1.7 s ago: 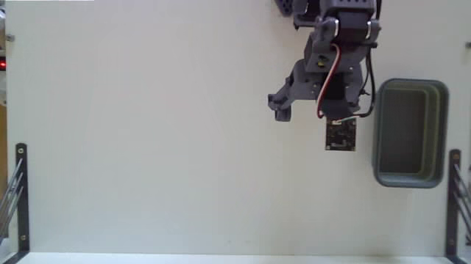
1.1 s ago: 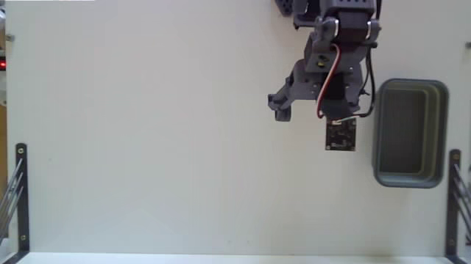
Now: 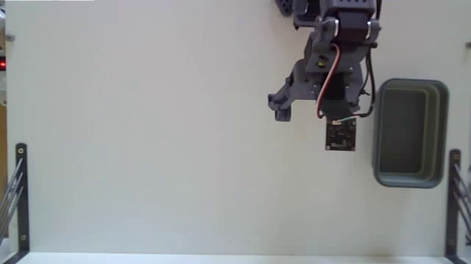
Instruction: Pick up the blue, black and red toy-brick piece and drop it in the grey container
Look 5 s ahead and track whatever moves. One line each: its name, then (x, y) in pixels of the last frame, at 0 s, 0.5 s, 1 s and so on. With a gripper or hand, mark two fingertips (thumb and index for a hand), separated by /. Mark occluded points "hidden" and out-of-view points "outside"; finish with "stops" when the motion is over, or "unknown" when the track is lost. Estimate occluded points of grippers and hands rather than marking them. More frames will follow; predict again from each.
blue, black and red toy-brick piece: hidden hidden hidden hidden hidden hidden (184, 22) (186, 102) (184, 102) stops
hand: outside outside outside outside outside outside (190, 19)/(174, 29) (192, 95)/(177, 114) (197, 102)/(177, 116) outside outside

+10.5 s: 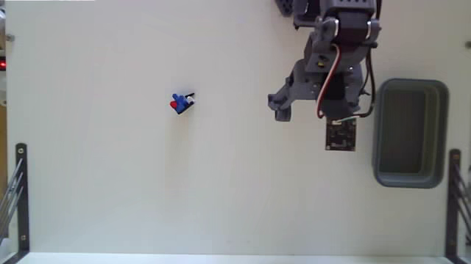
gripper: (322, 114)/(322, 55) (322, 114)/(322, 55) (322, 114)/(322, 55) (322, 114)/(322, 55) (311, 114)/(316, 55) (275, 106)/(298, 53) (241, 87)/(280, 45) (221, 69)/(270, 37) (224, 72)/(271, 39) (225, 73)/(271, 39) (217, 80)/(264, 46)

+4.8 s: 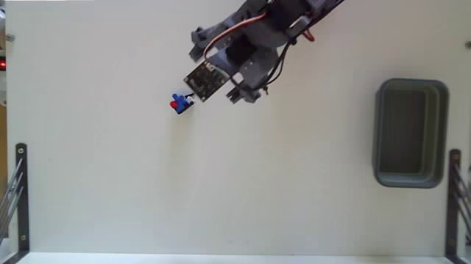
gripper: (221, 76)/(269, 42) (211, 86)/(259, 51) (201, 97)/(249, 61) (192, 107)/(240, 71) (186, 111)/(235, 75) (181, 116)/(230, 80) (174, 123)/(223, 86) (171, 126)/(220, 90) (169, 128)/(217, 92) stops

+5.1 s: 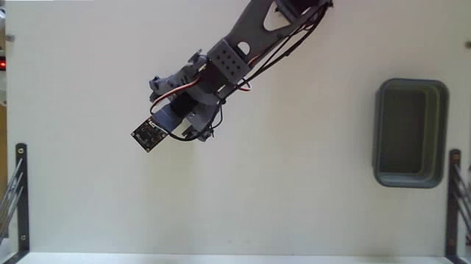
gripper: (171, 127)/(217, 93) (171, 127)/(217, 93) (171, 127)/(217, 93) (171, 127)/(217, 93) (171, 127)/(216, 94) (171, 127)/(214, 96) (171, 128)/(211, 98) (171, 128)/(209, 100) (171, 128)/(207, 102) (170, 128)/(204, 103) (170, 129)/(201, 106)

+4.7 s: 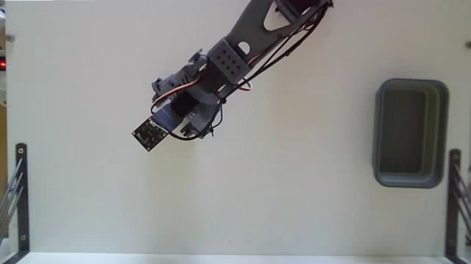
gripper: (170, 129)/(203, 104) (170, 129)/(201, 106) (170, 129)/(198, 108) (170, 129)/(195, 110) (170, 129)/(192, 113) (169, 130)/(189, 115) (169, 130)/(187, 117) (169, 130)/(185, 118) stops

